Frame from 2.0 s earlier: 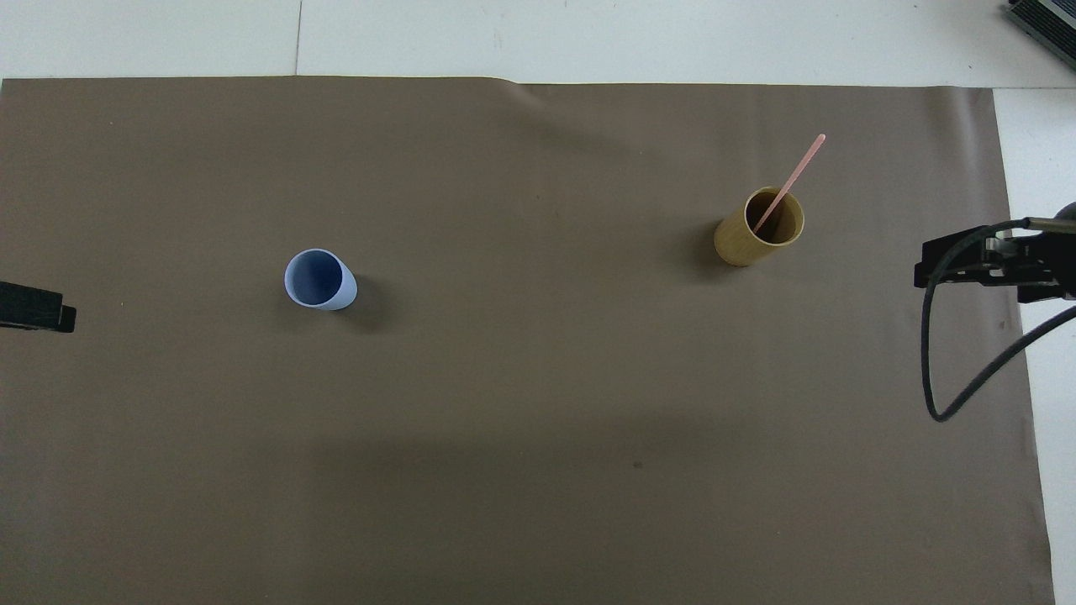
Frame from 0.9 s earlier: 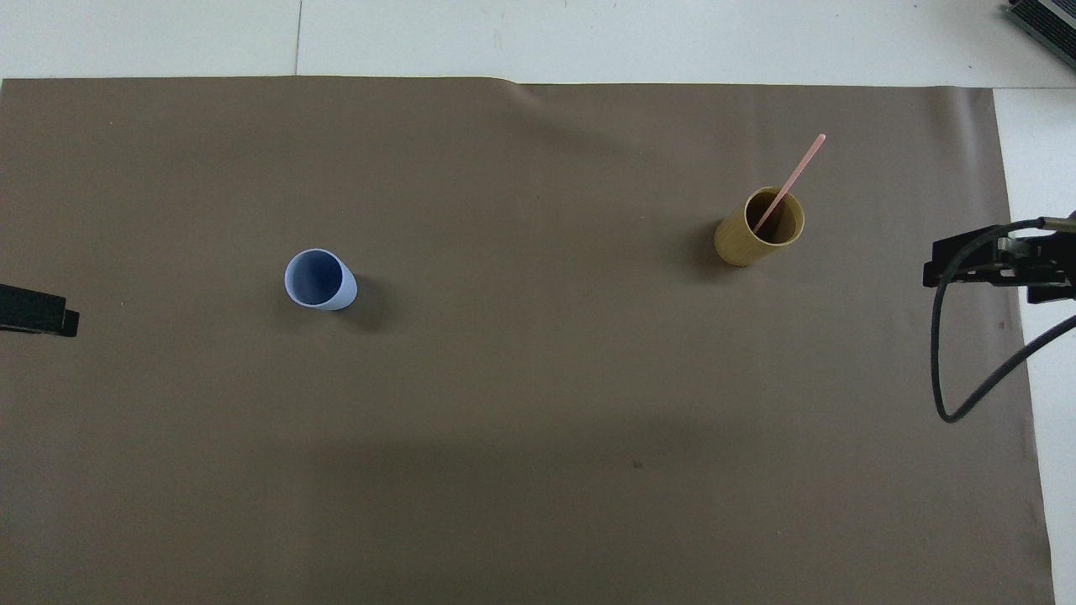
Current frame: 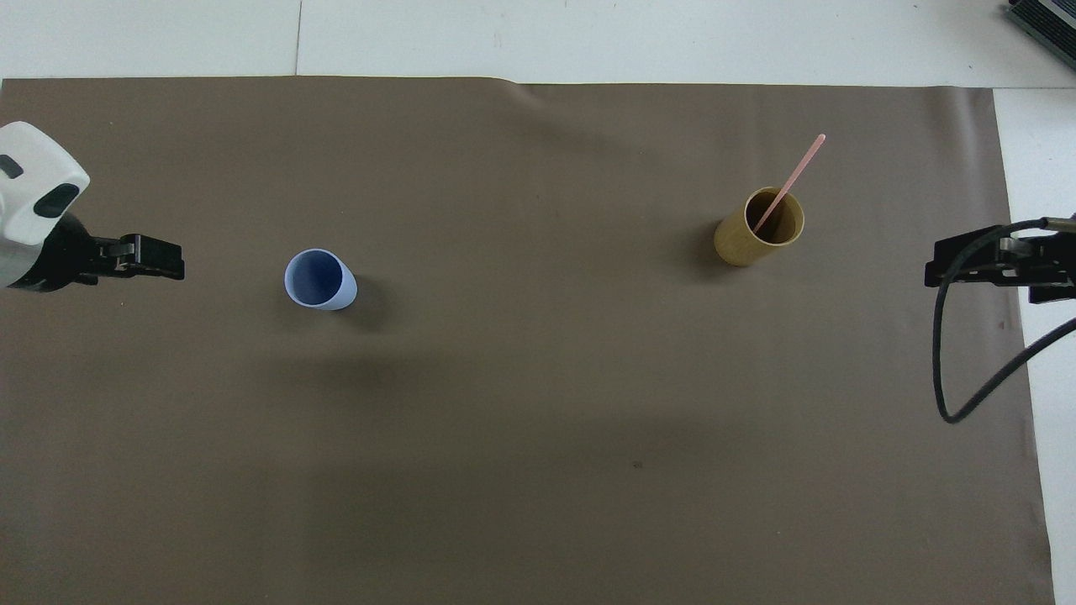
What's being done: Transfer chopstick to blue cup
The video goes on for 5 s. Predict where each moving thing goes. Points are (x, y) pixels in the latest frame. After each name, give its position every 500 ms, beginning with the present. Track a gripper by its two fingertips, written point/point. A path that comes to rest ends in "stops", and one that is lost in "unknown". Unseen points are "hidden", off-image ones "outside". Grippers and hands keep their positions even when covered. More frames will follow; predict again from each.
blue cup: (319, 279) (319, 279) (319, 279) (319, 279) (335, 249) (461, 283) (514, 301) (539, 292) (536, 282) stops
pink chopstick: (785, 188) (785, 188) (785, 188) (785, 188) (785, 188) (785, 188) (785, 188) (785, 187) (793, 185) (810, 200) (727, 208)
robot's left gripper: (172, 268)/(90, 274) (270, 242)/(202, 254) (315, 265)/(253, 274) (306, 278)/(289, 280) (310, 253)/(307, 253) (434, 279)/(430, 280) (485, 299)/(482, 298) (515, 288)/(512, 288) (525, 275)/(493, 277) (460, 238)/(389, 245) (303, 241)/(219, 241)
robot's right gripper: (1032, 290)/(934, 275) (1027, 285)/(929, 269) (1012, 262)/(917, 248) (985, 239)/(895, 226) (901, 184)/(829, 181) (846, 162)/(794, 161) (827, 149)/(795, 148) (811, 142)/(804, 142) (823, 135)/(816, 135) (878, 136)/(870, 136) (763, 145)/(755, 145)

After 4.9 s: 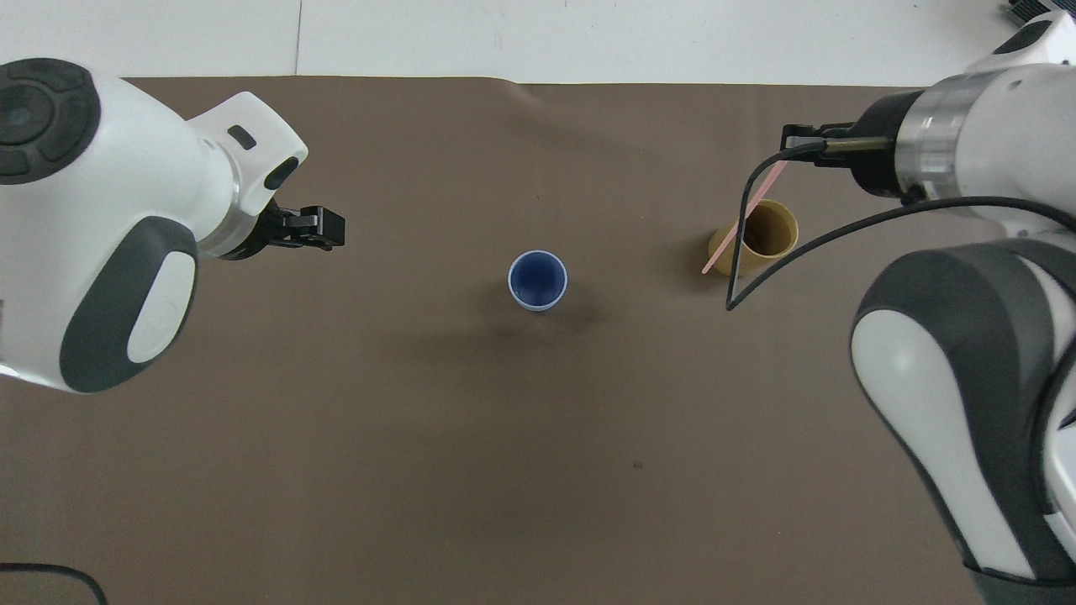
pink chopstick: (751, 205) (604, 220) (572, 220) (554, 233) (552, 250) (537, 247) stops
robot's left gripper: (327, 237)/(245, 239) (187, 263)/(98, 255) (100, 295)/(5, 283) (96, 316)/outside (99, 314)/(3, 308) (104, 314)/(8, 307) (83, 323)/outside (92, 331)/outside (94, 330)/outside (95, 327)/outside (83, 326)/outside
robot's right gripper: (798, 145)/(790, 145) (629, 169)/(621, 169) (596, 172)/(589, 172) (573, 189)/(566, 189) (572, 205)/(559, 207) (574, 205)/(544, 208) (695, 209)/(615, 211) (888, 265)/(800, 260) (988, 275)/(888, 270) (996, 281)/(902, 271) (982, 278)/(890, 269)

